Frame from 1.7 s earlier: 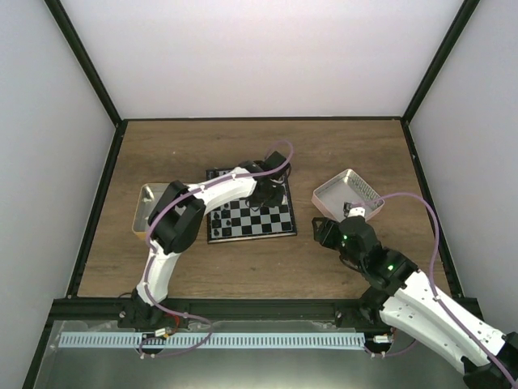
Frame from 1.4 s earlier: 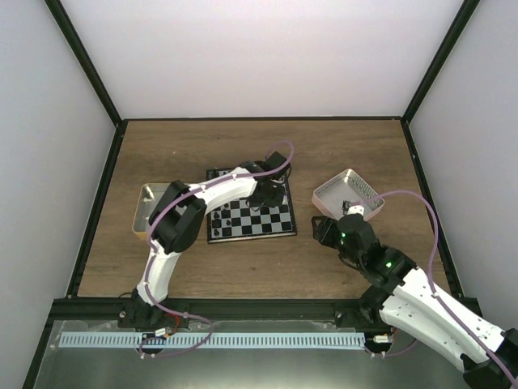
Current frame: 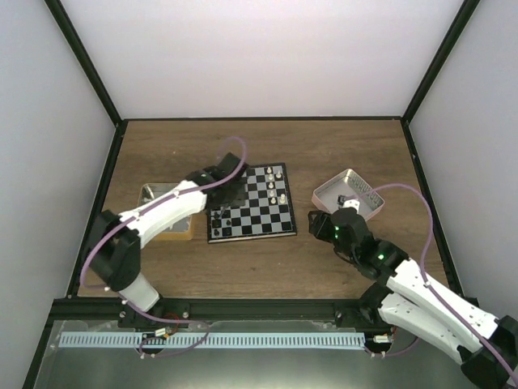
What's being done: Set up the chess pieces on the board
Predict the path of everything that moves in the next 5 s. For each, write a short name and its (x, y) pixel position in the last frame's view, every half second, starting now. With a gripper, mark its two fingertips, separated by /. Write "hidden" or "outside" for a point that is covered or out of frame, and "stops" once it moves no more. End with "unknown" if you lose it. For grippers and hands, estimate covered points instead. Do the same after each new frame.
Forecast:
left gripper: (239, 196)/(241, 203) (178, 195)/(183, 198) (164, 212)/(172, 211) (162, 212)/(170, 209) (162, 216)/(169, 214) (184, 200)/(188, 203) (225, 204)/(227, 208) (270, 215)/(270, 219) (287, 220)/(287, 226) (287, 217)/(285, 224) (267, 197)/(268, 203)
right gripper: (309, 212)/(310, 230) (292, 204)/(290, 222) (282, 203)/(282, 218) (281, 202)/(281, 217) (281, 202)/(281, 218) (285, 198)/(283, 214) (300, 194)/(297, 211) (319, 190)/(314, 208) (330, 189)/(323, 207) stops

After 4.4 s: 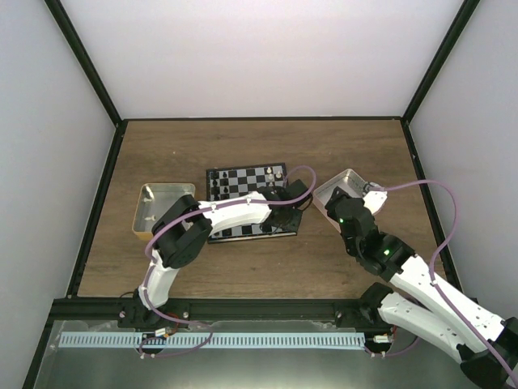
white chess piece: hidden hidden (187, 206) (187, 206) hidden (184, 207) (198, 186) (244, 193) (249, 192) (253, 191) (256, 196)
left gripper: (288, 220)/(287, 227) (276, 197)/(277, 204) (210, 197)/(213, 203) (182, 202)/(186, 206) (182, 205)/(186, 209) (181, 204)/(185, 208) (194, 184)/(196, 189) (243, 188)/(241, 193) (251, 179)/(249, 185) (258, 170)/(255, 176) (258, 187)/(256, 194)
right gripper: (335, 189)/(327, 207) (335, 189)/(327, 207) (329, 189)/(321, 207) (326, 189)/(318, 207) (325, 189)/(317, 207) (325, 189)/(317, 207) (293, 190)/(292, 210) (251, 201)/(251, 212) (251, 199)/(250, 207) (253, 195)/(251, 202) (256, 196)/(253, 202)

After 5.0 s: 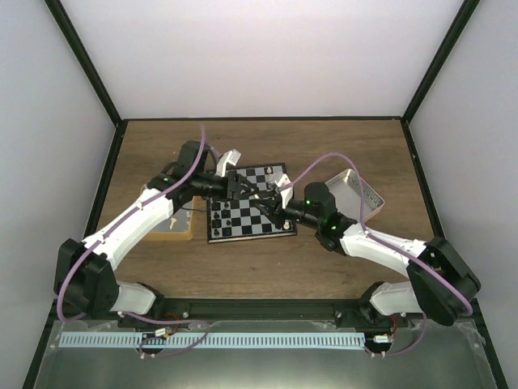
left gripper: (258, 189)/(256, 196) (259, 190)/(256, 197) (253, 187)/(249, 193) (253, 205)/(252, 211) (253, 204)/(253, 210) (253, 199)/(253, 204) (254, 200)/(254, 205) (258, 193)/(259, 199) (271, 185)/(274, 189) (281, 185)/(286, 188) (281, 187)/(286, 189)
right gripper: (256, 196)/(253, 203) (258, 196)/(252, 205) (273, 194)/(257, 211) (285, 192)/(288, 214) (290, 195)/(292, 215) (291, 199)/(294, 217) (291, 198)/(294, 217) (298, 195)/(298, 216) (311, 189)/(308, 213) stops

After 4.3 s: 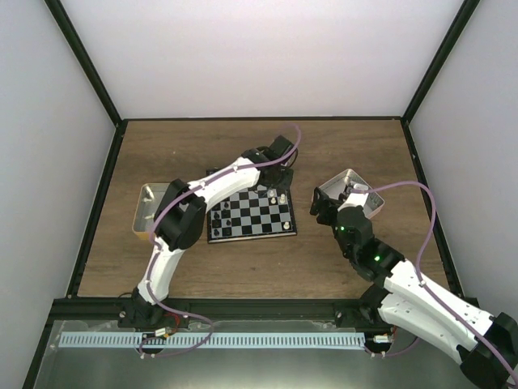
left gripper: (281, 185)/(286, 187) (281, 186)/(286, 189) (280, 188)/(286, 191) (280, 190)/(286, 192) (268, 182)/(273, 185) (249, 168)/(254, 173) (185, 198)/(191, 198) (162, 217)/(169, 215) (158, 222)/(166, 219) (157, 213)/(165, 209) (159, 208)/(166, 204)
right gripper: (316, 189)/(312, 213) (315, 189)/(311, 213) (314, 190)/(310, 214) (313, 190)/(309, 214) (313, 190)/(308, 214) (312, 190)/(308, 215) (309, 192)/(305, 215) (307, 192)/(304, 216) stops

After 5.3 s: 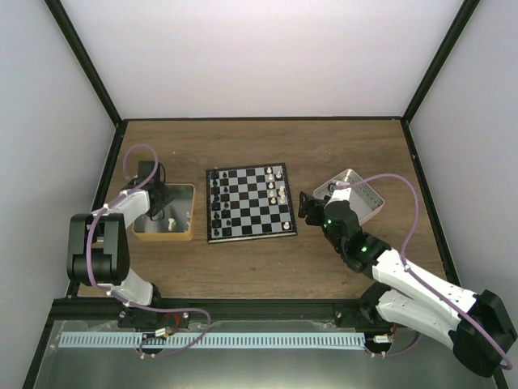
left gripper: (160, 205)/(168, 202) (160, 211)/(167, 208) (160, 217)/(166, 215) (159, 222)/(166, 221) (159, 222)/(165, 221) (175, 203)/(178, 205) (190, 188)/(192, 191) (184, 203)/(188, 203) (180, 214)/(186, 211) stops
right gripper: (301, 192)/(299, 216) (300, 192)/(299, 216) (299, 192)/(298, 216) (299, 192)/(297, 216) (299, 192)/(297, 216) (282, 191)/(285, 212) (264, 189)/(273, 206) (268, 186)/(277, 201) (271, 185)/(280, 199) stops

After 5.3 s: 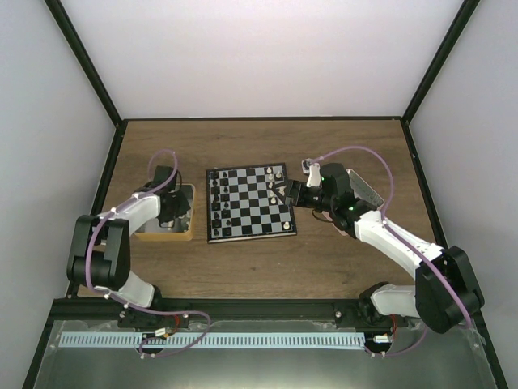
left gripper: (177, 216)/(185, 213) (179, 215)/(185, 212) (193, 211)/(198, 210) (229, 199)/(231, 203) (271, 201)/(272, 207) (268, 199)/(267, 205) (248, 192)/(248, 198) (229, 184)/(228, 192) (209, 177)/(209, 185) (187, 192)/(189, 197) (165, 216)/(171, 216)
right gripper: (272, 187)/(282, 201) (272, 189)/(281, 202) (279, 187)/(287, 201) (298, 182)/(301, 201) (310, 179)/(310, 200) (309, 181)/(310, 201) (307, 183)/(308, 203) (305, 185)/(306, 205) (303, 187)/(305, 206) (299, 188)/(302, 207) (295, 188)/(299, 207)

